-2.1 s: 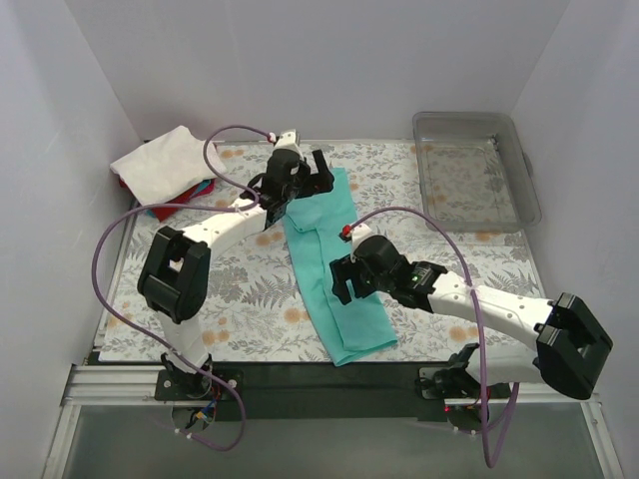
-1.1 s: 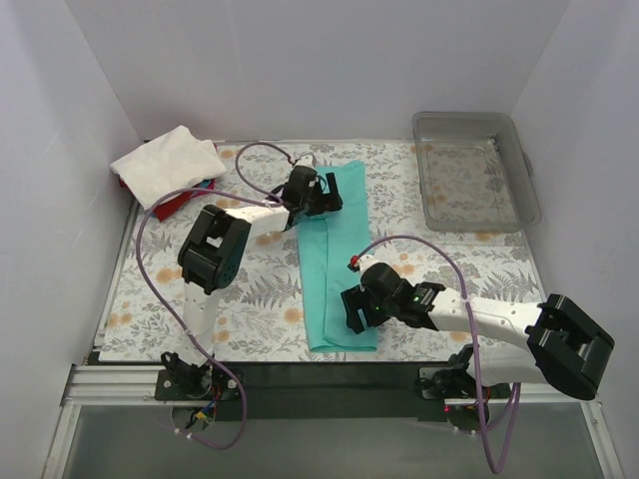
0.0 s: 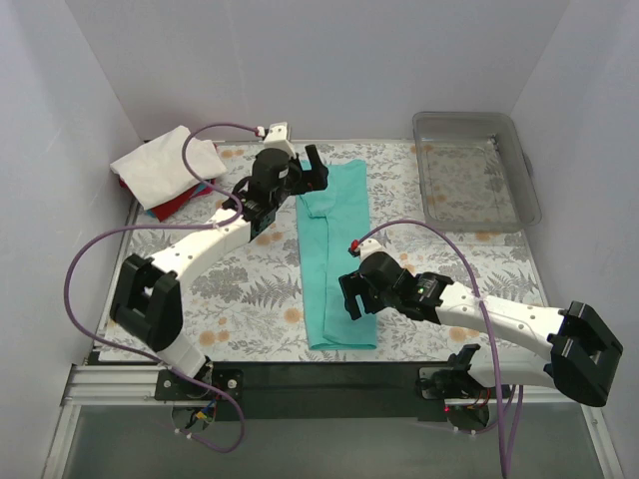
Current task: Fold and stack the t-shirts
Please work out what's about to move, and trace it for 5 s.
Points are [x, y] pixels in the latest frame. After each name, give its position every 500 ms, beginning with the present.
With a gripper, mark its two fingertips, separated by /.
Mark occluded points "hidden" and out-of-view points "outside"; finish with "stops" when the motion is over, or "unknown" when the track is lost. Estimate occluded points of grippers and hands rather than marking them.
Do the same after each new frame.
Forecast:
teal t-shirt: [337, 255] [337, 255] [337, 255] [337, 255] [337, 255] [336, 254] [335, 252] [333, 239] [332, 225] [330, 216] [329, 209]
robot's left gripper: [293, 175]/[326, 171] [278, 274]/[311, 270] [283, 318]/[315, 315] [299, 338]/[323, 334] [306, 345]/[320, 342] [308, 344]/[316, 342] [312, 341]/[315, 340] [313, 307]/[316, 306] [313, 259]/[317, 258] [303, 229]/[306, 229] [305, 217]/[308, 216]
robot's right gripper: [346, 306]/[371, 293] [361, 322]/[389, 311] [364, 337]/[389, 330] [358, 344]/[378, 339] [364, 343]/[375, 341] [368, 342]/[374, 340] [369, 335]/[372, 335] [360, 311]/[363, 310] [359, 270]/[362, 269] [354, 242]/[357, 241] [348, 223]/[351, 222]

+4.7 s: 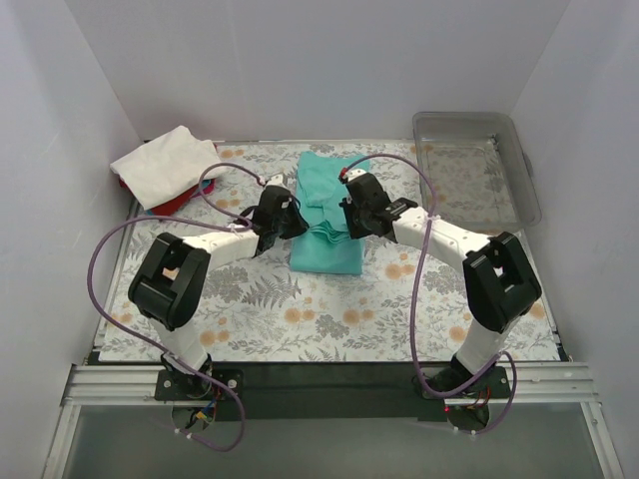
teal t-shirt: [329, 213] [329, 207] [329, 203] [329, 199] [329, 195] [329, 193] [329, 193] [328, 194] [329, 219] [332, 249] [332, 250]
robot's left gripper: [305, 225]/[308, 224] [307, 209]/[310, 208] [303, 211]/[305, 210] [304, 205]/[307, 204] [302, 197]/[304, 196] [284, 191]/[310, 181] [315, 205]/[342, 200] [313, 227]/[338, 222] [317, 254]/[341, 250] [321, 287]/[349, 287] [296, 272]/[328, 275]
robot's right gripper: [350, 230]/[353, 229] [350, 219]/[353, 218] [353, 214]/[356, 213] [353, 207]/[355, 207] [352, 198]/[355, 197] [344, 198]/[366, 193] [341, 218]/[363, 212] [338, 237]/[359, 231] [344, 259]/[364, 252] [351, 298]/[374, 288] [353, 279]/[378, 269]

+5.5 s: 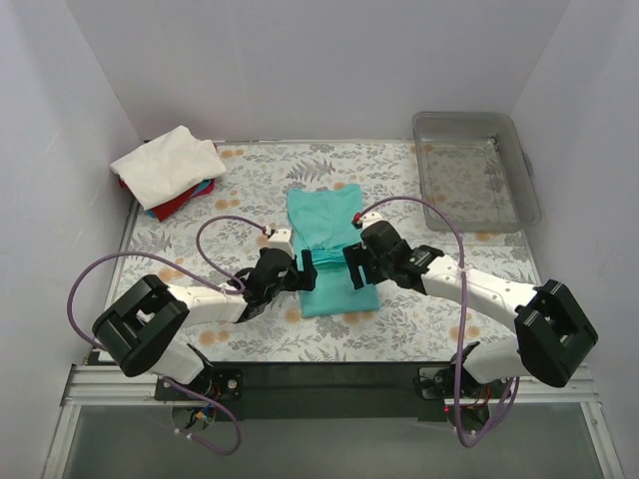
teal t-shirt: [332, 250] [332, 250] [332, 250] [332, 250] [332, 250] [332, 250] [332, 250] [332, 250] [332, 252] [333, 257] [333, 264]
robot's left gripper: [290, 269]/[316, 272] [289, 258]/[316, 259] [279, 248]/[307, 246] [275, 245]/[304, 242] [290, 258]/[312, 256] [292, 286]/[315, 281] [298, 298]/[319, 292] [303, 309]/[322, 301] [305, 311]/[321, 305] [311, 313]/[314, 312] [314, 340]/[317, 339]
robot's right gripper: [352, 277]/[377, 266] [343, 265]/[367, 254] [338, 264]/[362, 253] [341, 263]/[365, 253] [349, 268]/[374, 258] [355, 287]/[381, 278] [355, 302]/[379, 294] [356, 304]/[380, 298] [362, 305]/[377, 302] [367, 309]/[370, 308] [376, 325]/[379, 324]

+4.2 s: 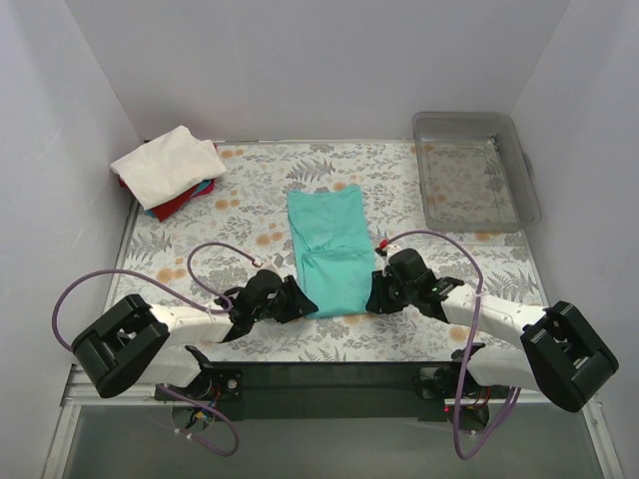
teal t-shirt: [332, 252] [333, 260] [333, 267] [333, 269] [335, 259] [341, 263] [341, 258] [335, 240] [339, 246] [345, 262] [349, 260]
robot's left gripper: [308, 312]/[316, 309] [310, 323]/[312, 322] [313, 346]/[316, 346] [319, 317]/[322, 317] [331, 297]/[334, 297] [336, 302]/[338, 302] [329, 273]/[331, 273] [332, 261]/[334, 261] [335, 278]/[336, 279] [330, 294]/[332, 295] [328, 274]/[330, 274]
robot's right gripper: [366, 307]/[372, 305] [372, 315]/[375, 315] [379, 333]/[381, 332] [374, 304]/[377, 303] [369, 271]/[372, 269] [382, 275]/[385, 273] [371, 253]/[374, 252] [364, 232]/[368, 231] [379, 240]/[382, 239] [388, 265]/[391, 263] [377, 245]/[380, 243]

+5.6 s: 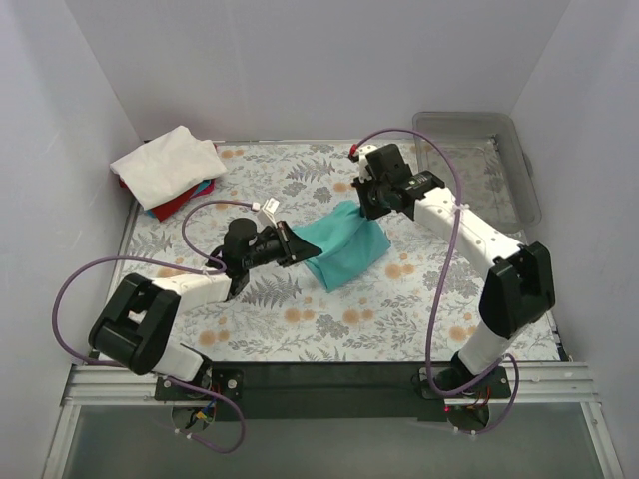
teal t-shirt: [343, 245] [339, 242] [338, 240] [337, 238] [337, 238] [340, 242] [343, 246] [343, 247] [338, 242] [310, 215] [279, 181]
robot's left gripper: [321, 251]/[322, 250] [310, 244]/[311, 242] [288, 237]/[304, 221] [280, 239]/[299, 224] [290, 263]/[310, 248] [310, 265]/[330, 252] [323, 261]/[344, 249] [329, 259]/[337, 255] [329, 253]/[332, 252] [288, 224]/[291, 223] [267, 185]/[270, 185]
robot's right gripper: [362, 213]/[365, 212] [349, 204]/[351, 203] [333, 180]/[364, 169] [342, 206]/[371, 196] [348, 228]/[376, 219] [352, 248]/[379, 241] [350, 258]/[375, 250] [348, 265]/[371, 257] [351, 271]/[375, 263] [355, 270]/[380, 261] [357, 280]/[380, 269]

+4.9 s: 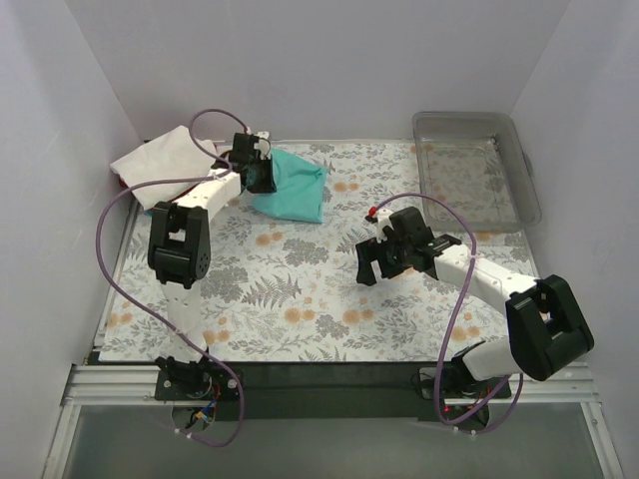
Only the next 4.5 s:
teal t-shirt: [290, 187] [237, 159] [197, 135] [187, 148] [177, 157] [173, 160] stops
robot's left gripper: [272, 190]/[275, 190] [231, 157]/[234, 156] [187, 129]/[191, 128] [165, 140]/[168, 139] [155, 181]/[164, 175] [134, 178]/[162, 158] [156, 188]/[188, 167] [216, 228]/[252, 215] [229, 237]/[265, 225] [228, 235]/[264, 224]
robot's right gripper: [357, 279]/[380, 269] [355, 281]/[377, 270] [355, 284]/[377, 273] [354, 282]/[376, 271] [354, 283]/[376, 271] [353, 282]/[377, 268] [352, 279]/[378, 264] [360, 265]/[389, 250] [391, 232]/[428, 225] [395, 231]/[433, 224]

